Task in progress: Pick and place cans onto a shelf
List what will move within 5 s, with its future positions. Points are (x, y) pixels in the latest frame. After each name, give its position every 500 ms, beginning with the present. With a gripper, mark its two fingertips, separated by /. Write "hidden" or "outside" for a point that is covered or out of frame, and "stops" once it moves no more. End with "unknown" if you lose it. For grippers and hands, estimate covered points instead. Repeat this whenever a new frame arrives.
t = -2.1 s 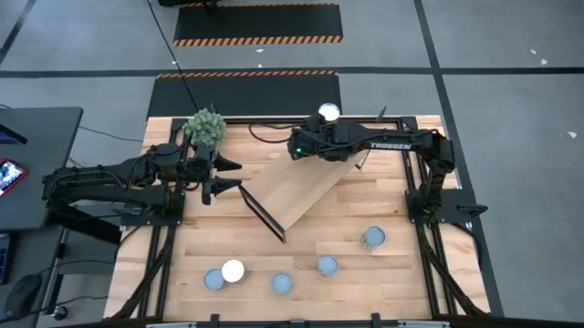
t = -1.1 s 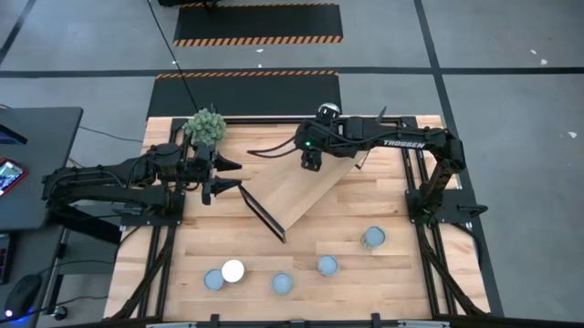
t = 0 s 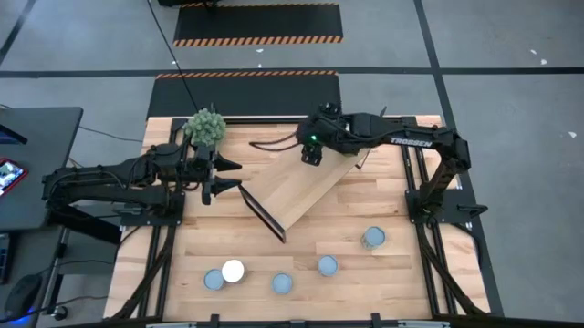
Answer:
robot's left gripper: (242, 167)/(242, 181) (226, 191)/(220, 206) (215, 230)/(206, 245) (226, 251)/(216, 270) (227, 249)/(215, 267) (233, 258)/(221, 276) (240, 265)/(227, 282) (224, 270)/(219, 291) (228, 264)/(228, 284) (226, 271)/(224, 291) (233, 269)/(232, 290)
robot's right gripper: (304, 139)/(313, 117) (297, 194)/(303, 169) (303, 216)/(313, 192) (310, 235)/(317, 208) (313, 234)/(322, 207) (312, 232)/(321, 206) (312, 232)/(321, 206) (311, 232)/(321, 206) (312, 233)/(321, 206) (312, 235)/(320, 208) (305, 251)/(310, 224)

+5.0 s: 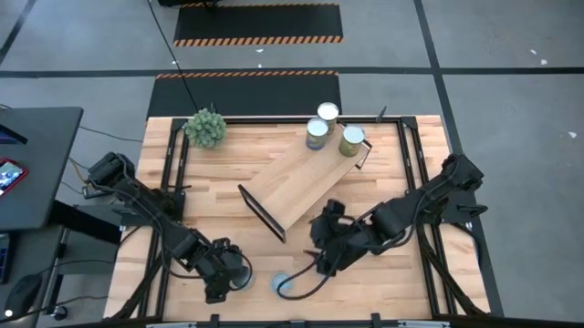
tall can with green label: (242, 278) (249, 282) (256, 277) (261, 273) (266, 272) (271, 270) (276, 269) (287, 260) (319, 218) (338, 179) (340, 162)
robot's left gripper: (233, 269)/(232, 290) (243, 273)/(242, 292) (251, 269)/(251, 288) (256, 267)/(256, 286) (260, 264)/(259, 283) (267, 264)/(265, 284) (267, 264)/(265, 284) (261, 253)/(259, 274) (263, 246)/(262, 266) (263, 245)/(263, 265) (265, 240)/(265, 260)
robot's right gripper: (305, 251)/(310, 224) (288, 286)/(288, 258) (279, 293)/(279, 267) (272, 282)/(274, 257) (276, 287)/(278, 261) (273, 286)/(275, 261) (271, 284)/(273, 264) (285, 274)/(286, 253) (319, 226)/(327, 205) (334, 178)/(349, 164) (333, 162)/(349, 152)

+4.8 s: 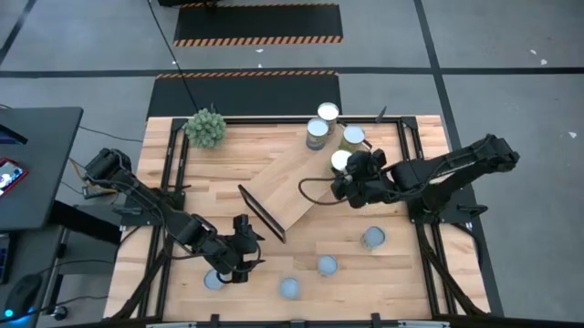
tall can with green label: (340, 165) (338, 157) (336, 155) (334, 156) (333, 158) (332, 158) (334, 154) stops
robot's left gripper: (264, 241)/(265, 261) (265, 240)/(265, 261) (264, 241)/(265, 261) (264, 241)/(265, 261) (264, 242)/(264, 262) (264, 242)/(264, 262) (264, 242)/(264, 262) (263, 244)/(262, 264) (253, 245)/(252, 264) (230, 264)/(228, 282) (202, 262)/(201, 280)
robot's right gripper: (333, 168)/(348, 157) (332, 158)/(347, 147) (329, 158)/(344, 146) (327, 163)/(342, 150) (325, 164)/(341, 148) (327, 165)/(339, 144) (330, 159)/(340, 138) (327, 159)/(337, 137) (317, 184)/(327, 161) (308, 220)/(316, 196) (308, 235)/(315, 210)

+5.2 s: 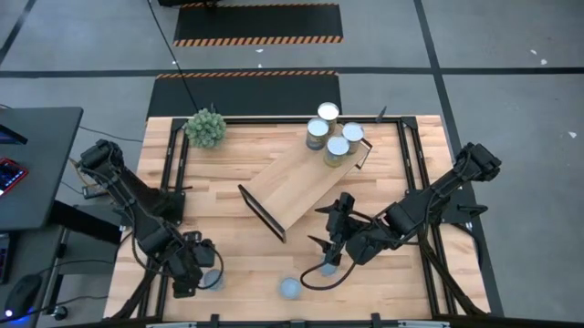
short can with red and white label: (214, 279) (214, 279) (214, 279) (217, 280) (220, 283) (222, 282) (233, 279) (264, 258) (287, 195) (290, 169) (292, 159)
robot's left gripper: (201, 263)/(199, 284) (198, 269)/(195, 293) (203, 277)/(199, 301) (213, 273)/(211, 297) (224, 275)/(224, 300) (227, 276)/(227, 296) (236, 277)/(235, 297) (271, 252)/(266, 271) (290, 189)/(290, 205) (292, 160)/(294, 175) (292, 153)/(295, 167)
robot's right gripper: (308, 235)/(316, 211) (308, 232)/(316, 208) (308, 233)/(316, 208) (307, 234)/(315, 209) (306, 234)/(314, 209) (306, 234)/(314, 209) (317, 223)/(325, 199) (324, 219)/(333, 198) (330, 218)/(341, 200) (332, 215)/(343, 198) (332, 214)/(343, 197)

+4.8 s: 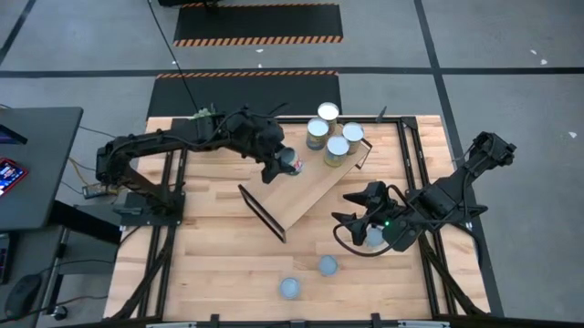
robot's left gripper: (291, 155)/(294, 169) (293, 149)/(297, 164) (297, 147)/(300, 162) (298, 146)/(300, 161) (298, 143)/(302, 164) (290, 137)/(292, 161) (281, 159)/(284, 180) (265, 173)/(269, 193) (248, 178)/(253, 198) (241, 183)/(247, 203) (241, 183)/(247, 203)
robot's right gripper: (332, 214)/(344, 197) (333, 212)/(345, 195) (336, 204)/(347, 189) (336, 205)/(347, 190) (336, 206)/(347, 191) (347, 217)/(359, 201) (358, 225)/(369, 208) (359, 229)/(369, 211) (360, 237)/(372, 219) (369, 245)/(381, 228) (369, 247)/(377, 234)

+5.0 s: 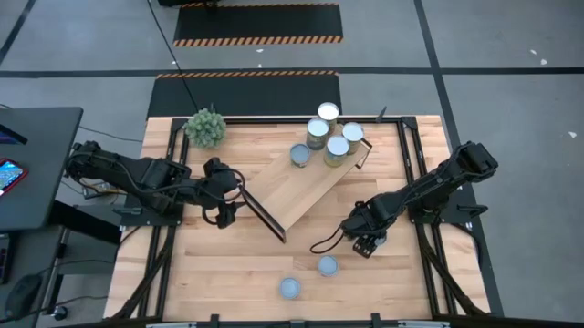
short silver can: (375, 236) (357, 210) hidden hidden hidden hidden hidden hidden hidden hidden (312, 171)
robot's right gripper: (369, 247)/(377, 234) (344, 220)/(353, 206) (317, 199)/(325, 183) (315, 197)/(307, 180) (318, 188)/(304, 175) (321, 186)/(308, 174) (323, 179)/(308, 161) (324, 180)/(310, 160) (326, 184)/(313, 162) (326, 181)/(312, 159) (326, 185)/(319, 158)

